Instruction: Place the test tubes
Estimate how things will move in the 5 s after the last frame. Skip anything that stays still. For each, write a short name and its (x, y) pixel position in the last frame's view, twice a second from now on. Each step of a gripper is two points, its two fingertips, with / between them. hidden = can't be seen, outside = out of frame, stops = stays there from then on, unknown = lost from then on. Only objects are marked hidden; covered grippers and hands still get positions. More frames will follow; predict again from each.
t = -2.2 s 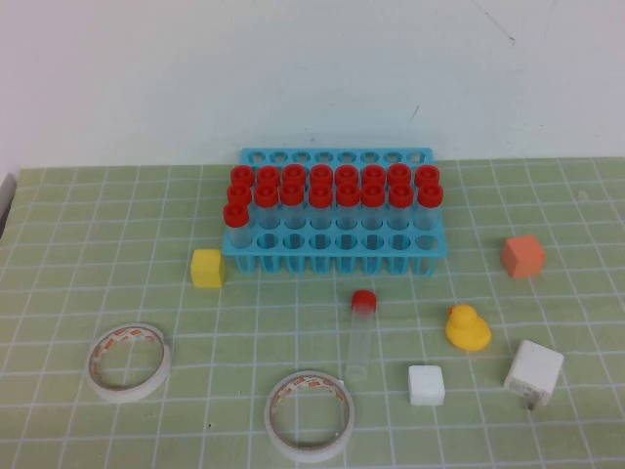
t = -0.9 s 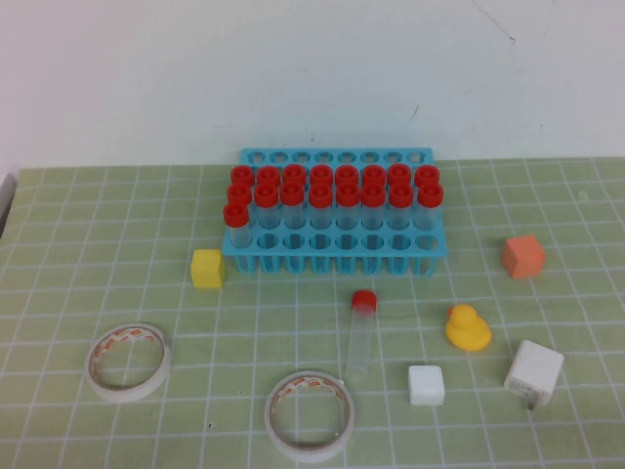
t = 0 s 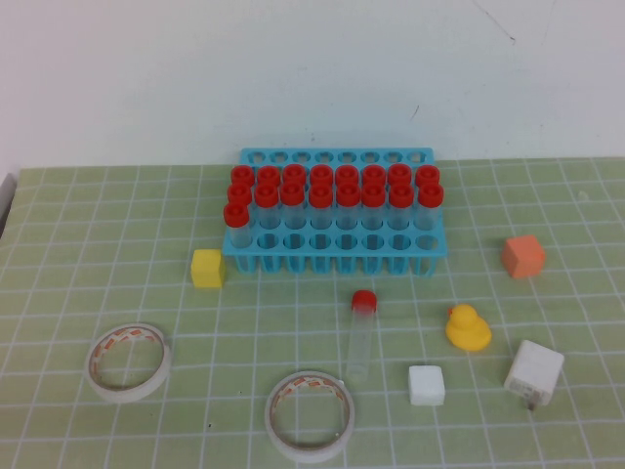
clear test tube with red cap: (361, 335) (361, 335) (361, 335) (361, 335) (361, 335) (361, 335) (361, 335) (362, 334) (365, 329) (339, 264) (287, 228)
right gripper: outside outside outside outside (447, 313)/(458, 340) (364, 322)/(359, 358) (346, 306)/(350, 335) (352, 332)/(361, 356) (367, 334)/(370, 355) (353, 280)/(350, 298) (312, 260)/(296, 279)

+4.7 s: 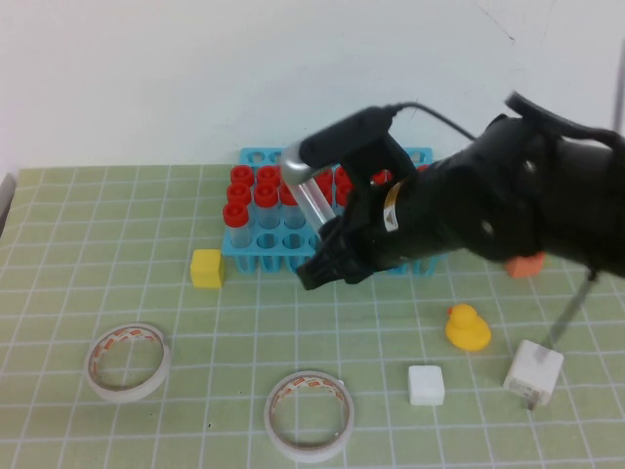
clear test tube with red cap: (312, 203) (270, 244) (208, 261) (154, 280) (111, 325) (103, 346) (103, 347) (104, 358) (182, 250) (265, 227) (260, 202)
left gripper: outside outside outside (14, 309)/(63, 324) (43, 283)/(117, 306) (55, 279)/(106, 294) (58, 278)/(103, 293) (63, 283)/(110, 299) (153, 176)/(201, 199) (245, 168)/(283, 180) (245, 149)/(277, 155)
right gripper: (329, 226)/(323, 242) (301, 282)/(277, 303) (244, 292)/(215, 324) (195, 305)/(163, 346) (154, 344)/(126, 390) (145, 362)/(120, 409) (146, 363)/(120, 410) (207, 302)/(169, 389) (474, 189)/(465, 205) outside outside

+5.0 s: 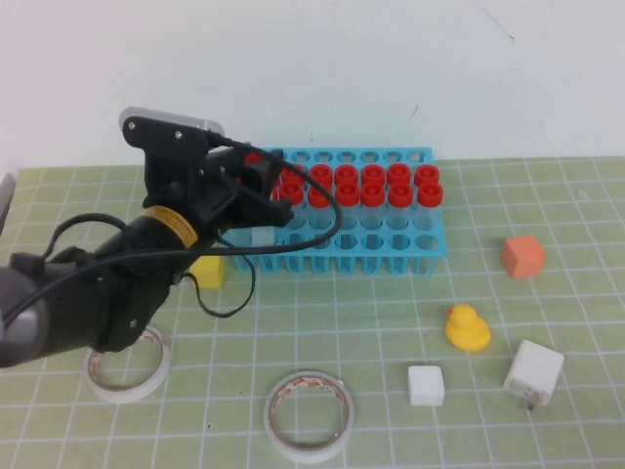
clear test tube with red cap: (260, 202) (271, 203) (266, 203) (263, 207) (267, 208) (269, 208) (263, 214) (267, 227) (269, 235) stops
left gripper: (245, 149)/(277, 155) (259, 153)/(287, 161) (250, 154)/(279, 160) (245, 158)/(273, 164) (253, 160)/(281, 167) (255, 160)/(284, 168) (245, 171)/(273, 177) (254, 186)/(281, 194) (244, 168)/(279, 176) (98, 15)/(149, 22) (0, 34)/(26, 33)

